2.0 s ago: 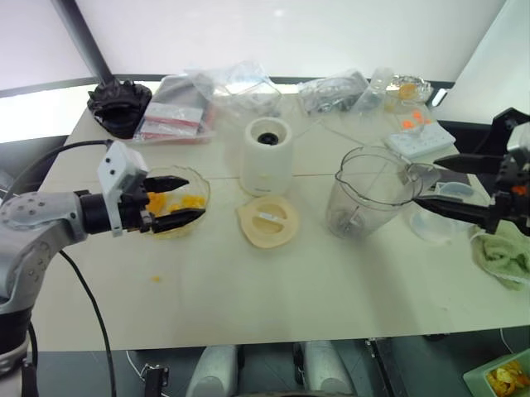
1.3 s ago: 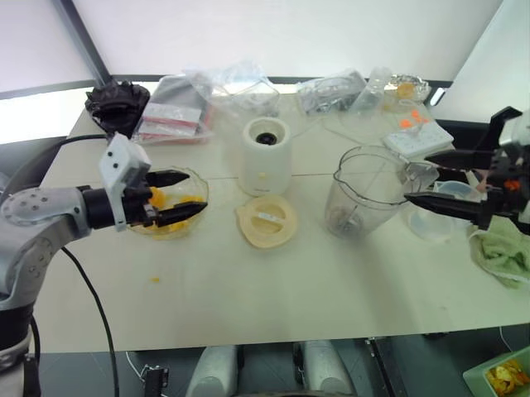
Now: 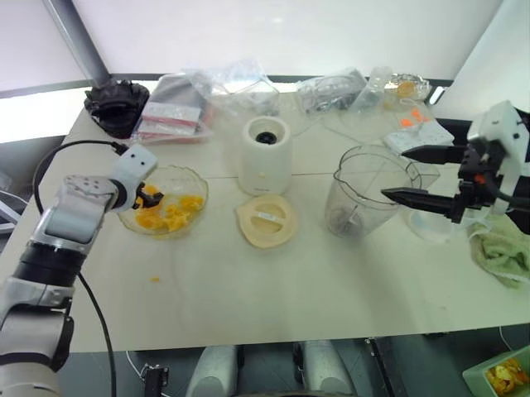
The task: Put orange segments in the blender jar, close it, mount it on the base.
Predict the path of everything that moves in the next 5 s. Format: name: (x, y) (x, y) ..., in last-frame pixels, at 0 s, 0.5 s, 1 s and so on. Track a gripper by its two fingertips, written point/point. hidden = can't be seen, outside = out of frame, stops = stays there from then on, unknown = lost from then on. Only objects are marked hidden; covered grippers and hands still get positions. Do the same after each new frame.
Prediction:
peeled orange segments: (153, 198) (153, 198) (157, 198) (158, 198) (159, 198) (160, 198) (162, 198) (152, 157) (265, 78) (364, 78) (397, 128)
left gripper: (163, 196)/(145, 186) (164, 205)/(147, 196) (171, 204)/(156, 195) (171, 203)/(156, 194) (168, 203)/(157, 196) (167, 203)/(157, 197) (166, 202)/(158, 197) (160, 160)/(150, 155) (278, 84)/(266, 75) (378, 88)/(367, 76) (410, 138)/(399, 129)
right gripper: (380, 191)/(401, 154) (374, 194)/(394, 156) (372, 193)/(393, 156) (371, 194)/(392, 159) (371, 196)/(392, 160) (371, 197)/(392, 160) (372, 197)/(392, 160) (373, 199)/(394, 162) (389, 205)/(418, 169) (398, 225)/(439, 191) (413, 239)/(462, 213)

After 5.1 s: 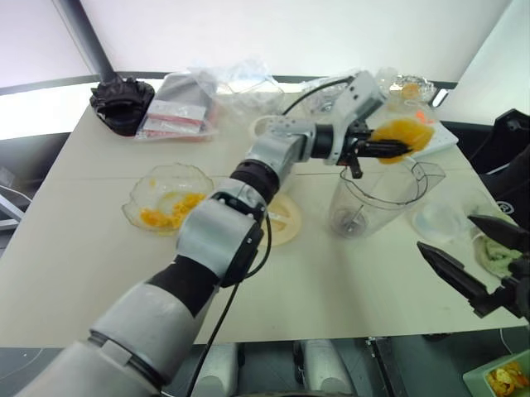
peeled orange segments: (401, 140) (395, 162) (349, 218) (349, 218) (349, 218) (348, 218) (347, 218) stops
left gripper: (413, 150)/(402, 141) (414, 169)/(402, 154) (403, 141)/(380, 110) (337, 138)/(318, 111) (279, 215)/(268, 185) (281, 229)/(268, 198) (284, 225)/(271, 194) (287, 222)/(273, 191) (286, 220)/(272, 189) stops
right gripper: (417, 241)/(467, 217) (436, 250)/(489, 227) (439, 255)/(495, 232) (444, 258)/(499, 242) (458, 247)/(506, 246) (466, 237)/(506, 242) (471, 231)/(505, 229) (476, 226)/(505, 217) (478, 225)/(502, 213) (471, 226)/(497, 209) (466, 227)/(492, 208)

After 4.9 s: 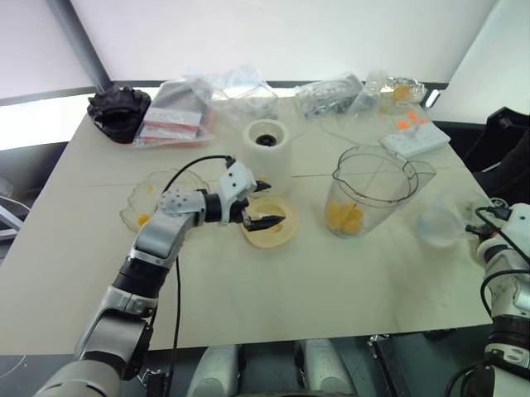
translucent plastic measuring cup: (452, 216) (454, 215) (441, 212) (437, 204) (489, 175) (503, 131) (494, 127) (468, 133) (453, 134) (462, 135) (513, 136)
left gripper: (286, 218)/(272, 186) (286, 218)/(272, 186) (290, 214)/(276, 182) (290, 214)/(276, 183) (292, 215)/(278, 184) (296, 217)/(282, 185) (298, 212)/(283, 181) (301, 206)/(286, 176) stops
right gripper: (466, 227)/(494, 207) (464, 225)/(485, 211) (459, 225)/(472, 222) (459, 221)/(470, 219) (502, 204)/(513, 197) outside outside (502, 149)/(515, 126) (486, 151)/(497, 124) (492, 147)/(504, 124) outside

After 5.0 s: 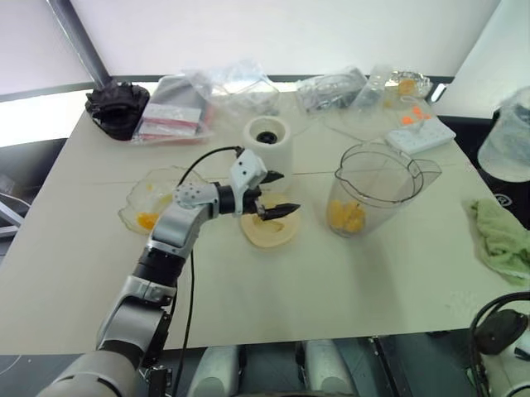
translucent plastic measuring cup: (513, 136) (495, 168) (473, 198) (464, 210) (460, 208) (464, 212) stops
cream blender lid: (268, 222) (267, 221) (267, 221) (267, 221) (267, 221) (269, 222) (273, 221) (274, 221) (275, 225) (275, 221) (276, 202)
left gripper: (301, 205)/(285, 175) (298, 205)/(282, 175) (295, 205)/(279, 174) (294, 205)/(279, 175) (296, 207)/(282, 176) (276, 204)/(270, 172) (279, 216)/(279, 203) (274, 221)/(275, 210) (278, 224)/(278, 215) (280, 220)/(280, 212) (283, 203)/(281, 192)
right gripper: outside outside (482, 219)/(494, 218) (478, 228)/(510, 218) (479, 233)/(519, 233) (472, 241)/(521, 247) (424, 241)/(471, 233) (382, 262)/(421, 239) (384, 255)/(426, 233) (400, 235)/(444, 221) (399, 216)/(437, 209)

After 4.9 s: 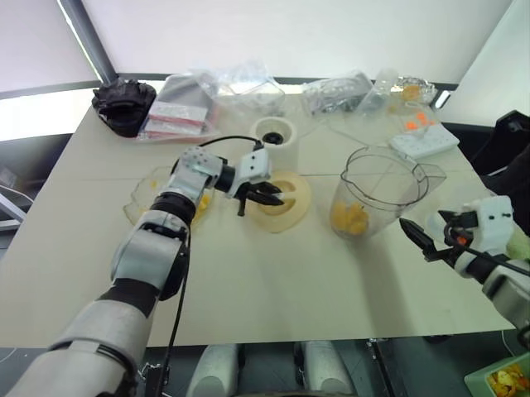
peeled orange segments: (350, 218) (349, 218) (347, 217) (347, 213) (310, 227) (269, 237) stops
translucent plastic measuring cup: (466, 215) (465, 214) (462, 213) (460, 211) (455, 208) (458, 209) (458, 209) (458, 209) (458, 211) (456, 212) (453, 211)
cream blender lid: (277, 202) (271, 202) (267, 198) (264, 193) (267, 111) (315, 121) (300, 166) (291, 187) (289, 186) (282, 182) (274, 189)
clear blender jar: (379, 192) (377, 192) (374, 190) (373, 185) (328, 198) (278, 210) (282, 210) (283, 210) (283, 210) (281, 209) (276, 208)
left gripper: (284, 203)/(282, 192) (277, 203)/(275, 193) (275, 199)/(272, 189) (270, 194)/(267, 184) (272, 113)/(267, 98) (320, 124)/(316, 104) (306, 169)/(304, 151) (297, 189)/(298, 175) (296, 188)/(296, 174) (290, 183)/(288, 170) (280, 189)/(275, 176)
right gripper: (399, 218)/(438, 211) (397, 209)/(434, 199) (397, 192)/(432, 185) (397, 181)/(416, 179) (355, 188)/(370, 182) (308, 197)/(324, 191) (311, 199)/(325, 193) (313, 199)/(329, 193) (314, 200)/(329, 193) (311, 197)/(325, 190) (305, 193)/(318, 185)

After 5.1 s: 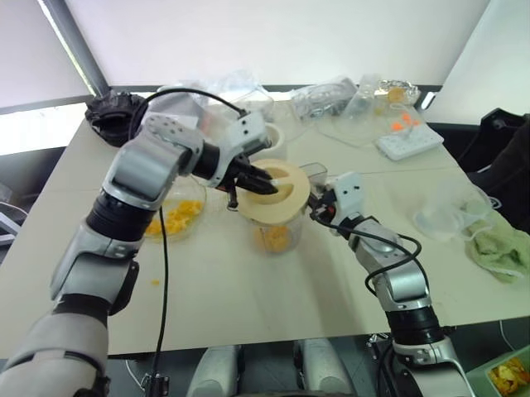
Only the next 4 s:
peeled orange segments: (272, 237) (275, 235) (276, 235) (277, 236) (291, 226) (323, 115) (270, 109) (257, 110) (255, 122)
cream blender lid: (272, 191) (275, 188) (277, 187) (278, 191) (299, 174) (359, 19) (282, 17) (263, 22) (259, 42)
clear blender jar: (275, 208) (277, 209) (279, 209) (282, 211) (299, 198) (346, 75) (281, 73) (264, 78) (261, 91)
left gripper: (278, 191)/(272, 178) (283, 184)/(274, 172) (286, 185)/(276, 174) (296, 146)/(268, 133) (231, 153)/(205, 143) (238, 214)/(213, 198) (236, 216)/(207, 202) stops
right gripper: (304, 192)/(316, 184) (308, 192)/(320, 184) (311, 194)/(323, 186) (316, 196)/(327, 187) (333, 189)/(344, 183) (393, 68)/(405, 58) (321, 61)/(332, 53) (303, 62)/(314, 54) (300, 78)/(311, 68)

